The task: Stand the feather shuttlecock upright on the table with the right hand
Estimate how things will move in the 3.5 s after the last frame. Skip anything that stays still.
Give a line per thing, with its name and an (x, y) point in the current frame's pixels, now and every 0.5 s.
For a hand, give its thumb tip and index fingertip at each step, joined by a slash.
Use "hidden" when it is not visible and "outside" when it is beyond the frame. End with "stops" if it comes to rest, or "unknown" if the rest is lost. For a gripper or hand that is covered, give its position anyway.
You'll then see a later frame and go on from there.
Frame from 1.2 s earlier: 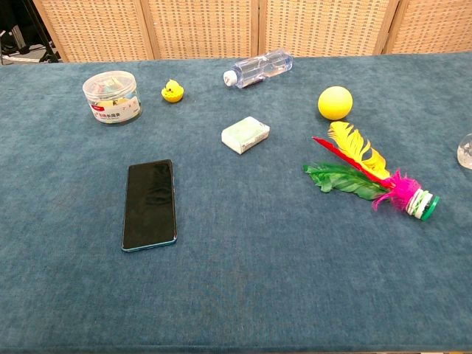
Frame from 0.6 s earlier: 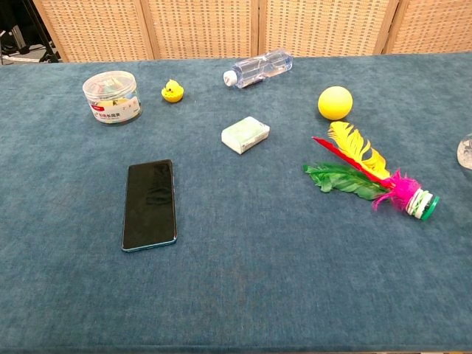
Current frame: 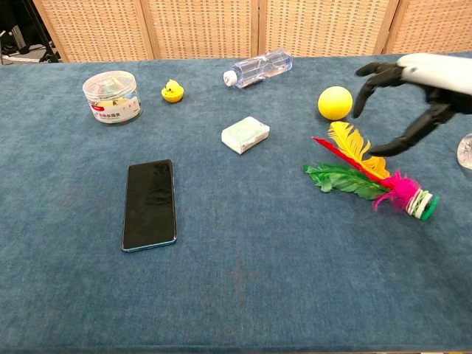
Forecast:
colorful feather shuttlecock: (371, 175) (371, 175) (371, 175) (370, 175) (358, 164) (319, 122) (350, 129) (350, 127)
right robot hand: (370, 152)/(355, 116) (326, 161)/(320, 136) (330, 156)/(330, 144) (329, 154)/(331, 147) (324, 138)/(327, 131) (327, 86)/(334, 51) (376, 117)/(375, 96) (404, 111)/(399, 7)

